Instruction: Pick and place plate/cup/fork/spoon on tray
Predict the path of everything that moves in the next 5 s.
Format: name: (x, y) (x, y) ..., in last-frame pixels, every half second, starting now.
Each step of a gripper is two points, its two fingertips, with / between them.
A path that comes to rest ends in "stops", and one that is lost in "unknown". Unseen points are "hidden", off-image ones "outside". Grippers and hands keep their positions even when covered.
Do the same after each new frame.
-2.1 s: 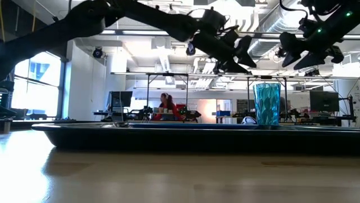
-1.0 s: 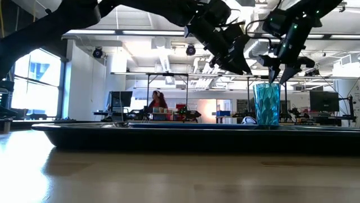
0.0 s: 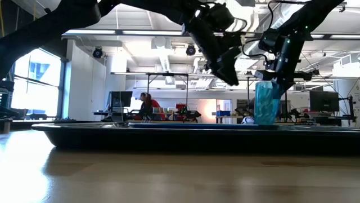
blue faceted translucent cup: (267, 105) (261, 88) (249, 85) (252, 83) (257, 85) (261, 99) stops
robot's left gripper: (233, 85)/(237, 85) (218, 58)/(220, 56) (185, 34)/(185, 32) (172, 41)/(172, 38) (169, 51)/(168, 48) (167, 53)/(167, 50) (167, 54)/(167, 51) (158, 34)/(159, 30) (134, 10)/(134, 4) (131, 16)/(130, 10) (117, 21)/(115, 15)
robot's right gripper: (276, 98)/(276, 98) (272, 81)/(272, 81) (261, 80)/(261, 80) (261, 64)/(261, 64) (261, 77)/(261, 77) (265, 92)/(265, 92) (261, 90)/(264, 92) (238, 47)/(243, 51) (211, 8)/(211, 8) outside (279, 8)/(279, 8)

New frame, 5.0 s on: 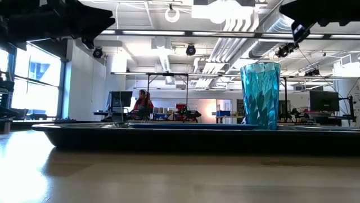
robot's left gripper: (117, 20)/(114, 15) (110, 16)/(109, 16) (118, 39)/(118, 39) (111, 40)/(111, 40) (104, 30)/(104, 30) (91, 23)/(91, 23) (91, 24)/(91, 24) (93, 22)/(93, 22) (97, 47)/(97, 47) stops
robot's right gripper: (280, 10)/(280, 10) (289, 17)/(289, 17) (284, 25)/(284, 25) (296, 18)/(296, 18) (293, 28)/(293, 28) (298, 28)/(298, 28) (298, 18)/(298, 18) (283, 36)/(283, 36) (286, 49)/(286, 49) stops

